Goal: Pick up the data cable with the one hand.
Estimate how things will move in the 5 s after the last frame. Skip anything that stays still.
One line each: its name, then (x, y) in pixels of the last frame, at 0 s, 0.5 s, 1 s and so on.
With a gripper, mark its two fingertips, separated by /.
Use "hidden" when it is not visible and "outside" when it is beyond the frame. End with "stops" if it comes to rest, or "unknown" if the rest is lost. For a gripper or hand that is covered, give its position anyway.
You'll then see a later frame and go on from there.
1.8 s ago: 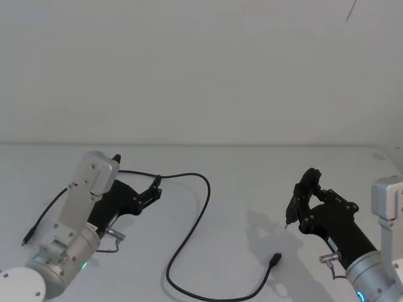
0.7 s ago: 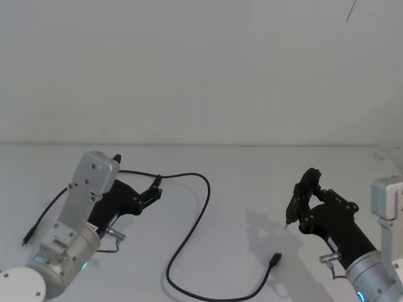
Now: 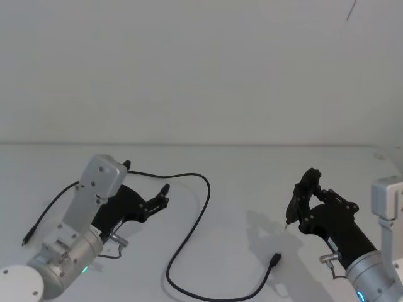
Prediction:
black data cable: (161, 225) (161, 225) (161, 225) (161, 225) (161, 225) (161, 225) (161, 225) (161, 225) (158, 224) (153, 223) (154, 221)
black electric screwdriver: (302, 194) (302, 192) (302, 191) (302, 191) (302, 192) (302, 194) (302, 194) (302, 194) (303, 193) (304, 192) (312, 173)
robot's left gripper: (131, 160)/(168, 184) (153, 183)/(185, 215) (176, 214)/(202, 256) (202, 254)/outside (204, 267)/outside (210, 270)/outside (215, 274)/outside (219, 285)/outside (220, 294)/(221, 298) (220, 293)/(221, 297) (221, 287)/(222, 291)
robot's right gripper: (299, 184)/(311, 181) (299, 184)/(311, 181) (299, 184)/(311, 181) (299, 184)/(311, 181) (299, 184)/(311, 181) (299, 184)/(311, 181) (299, 184)/(311, 181) (299, 184)/(311, 181) (299, 184)/(311, 181) (301, 181)/(313, 178) (310, 161)/(322, 157)

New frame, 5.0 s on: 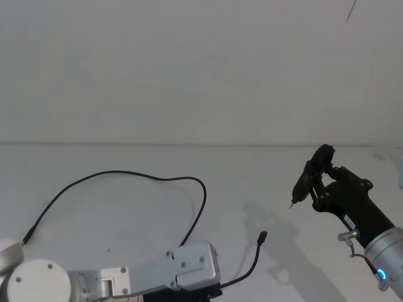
black data cable: (154, 221) (156, 216) stops
black electric screwdriver: (312, 173) (308, 174) (304, 174) (303, 169) (303, 168) (303, 167) (302, 165) (302, 167) stops
robot's left gripper: (221, 287)/(222, 291) (223, 276)/(223, 281) (223, 274)/(224, 278) stops
robot's right gripper: (310, 161)/(322, 157) (305, 162)/(316, 158) (301, 161)/(312, 158) (300, 157)/(311, 152) (298, 157)/(308, 152) (300, 153)/(310, 149) (298, 156)/(308, 151) stops

